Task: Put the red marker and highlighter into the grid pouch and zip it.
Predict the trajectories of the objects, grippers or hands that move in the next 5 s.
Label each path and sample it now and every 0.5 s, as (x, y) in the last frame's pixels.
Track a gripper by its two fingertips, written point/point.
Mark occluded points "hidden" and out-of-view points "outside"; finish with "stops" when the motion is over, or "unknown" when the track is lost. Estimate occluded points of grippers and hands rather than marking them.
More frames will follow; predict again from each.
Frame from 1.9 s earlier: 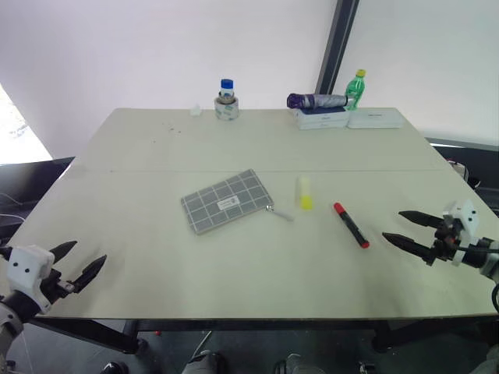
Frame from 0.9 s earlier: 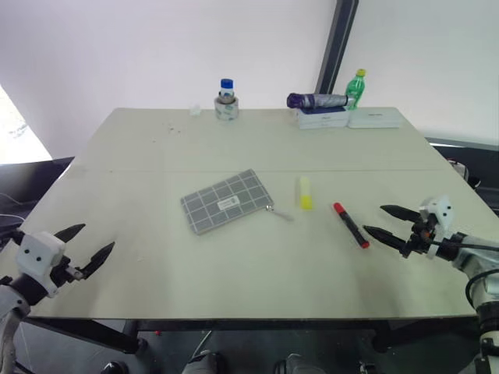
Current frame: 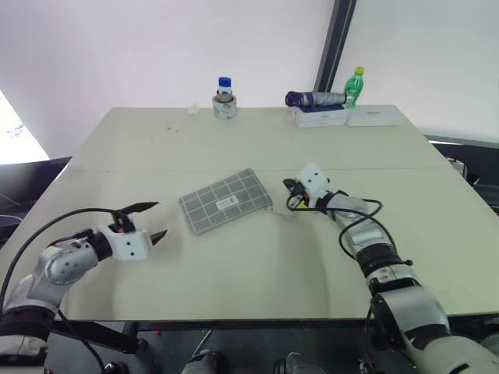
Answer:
left gripper: (159, 203)/(167, 230) (179, 204)/(184, 231) (192, 203)/(193, 232) (198, 208)/(199, 226) (204, 213)/(205, 219) (199, 212)/(201, 218) (198, 214)/(200, 220) (202, 217)/(203, 222) (207, 220)/(208, 224) (208, 216)/(211, 220) (204, 211)/(206, 217)
right gripper: (283, 181)/(285, 185) (272, 192)/(270, 200) (265, 198)/(264, 205) (266, 186)/(262, 194) (267, 175)/(260, 184) (281, 191)/(262, 208) (272, 201)/(261, 209) (246, 212)/(241, 217) (218, 224)/(215, 228) (214, 218)/(204, 243) (273, 188)/(258, 211)

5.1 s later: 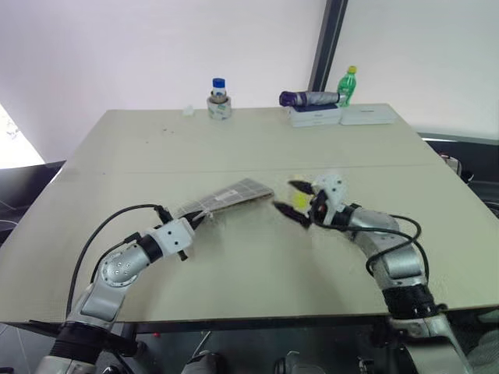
grey grid pouch: (227, 197) (224, 198) (224, 196) (222, 196) (223, 195) (231, 196) (233, 195) (233, 195) (236, 200) (240, 210) (242, 207)
yellow highlighter: (301, 192) (301, 192) (301, 192) (299, 191) (296, 189) (275, 199) (272, 206) (275, 210) (267, 215) (249, 221) (251, 211)
left gripper: (203, 210)/(205, 216) (200, 213)/(203, 218) (200, 210)/(203, 215) (200, 211)/(202, 216) (201, 209)/(203, 215) (207, 206)/(209, 211) (208, 206)/(210, 210) (207, 206)/(210, 210) (212, 212)/(213, 218) (221, 223)/(219, 231) (221, 220)/(220, 227)
right gripper: (288, 182)/(272, 202) (331, 202)/(305, 212) (307, 189)/(284, 193) (304, 196)/(286, 198) (308, 197)/(297, 201) (292, 204)/(281, 214) (290, 210)/(280, 222) (293, 213)/(283, 225) (282, 214)/(275, 228) (260, 213)/(258, 229) (275, 203)/(263, 235)

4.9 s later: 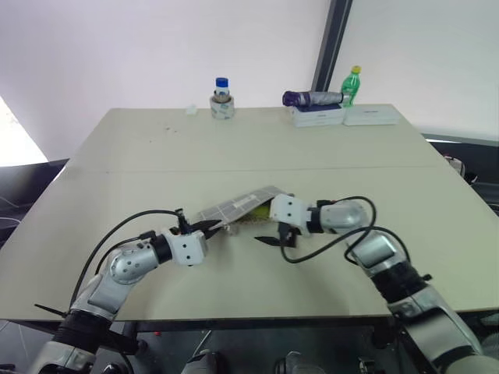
grey grid pouch: (242, 207) (240, 206) (246, 205) (247, 205) (248, 206) (252, 207) (255, 211) (256, 213) (258, 212) (262, 211) (265, 211)
red and black marker: hidden hidden (349, 223) (330, 223) (312, 223) (299, 227) (270, 223) hidden hidden hidden hidden
left gripper: (222, 220)/(221, 228) (215, 219)/(216, 225) (221, 218)/(221, 224) (222, 219)/(223, 225) (224, 219)/(225, 225) (227, 220)/(227, 226) (233, 223)/(232, 231) (233, 225)/(232, 232) (235, 223)/(234, 230) (238, 220)/(237, 227) (238, 218)/(238, 225)
right gripper: (264, 203)/(254, 238) (321, 201)/(300, 222) (360, 219)/(328, 231) (343, 222)/(322, 232) (325, 226)/(315, 234) (311, 229)/(304, 238) (271, 221)/(266, 229) (256, 220)/(253, 226) (256, 220)/(248, 232) (254, 224)/(240, 241) (253, 227)/(236, 242)

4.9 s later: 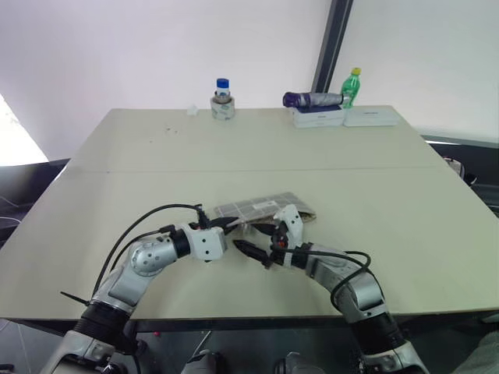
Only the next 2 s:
grey grid pouch: (265, 210) (266, 215) (267, 221) (270, 218) (268, 225)
left gripper: (239, 217)/(239, 224) (238, 221)/(238, 228) (235, 224)/(235, 231) (219, 212)/(226, 229) (168, 230)/(188, 254)
right gripper: (250, 224)/(232, 241) (262, 236)/(251, 246) (286, 244)/(281, 248) (320, 227)/(313, 235) (339, 217)/(327, 237)

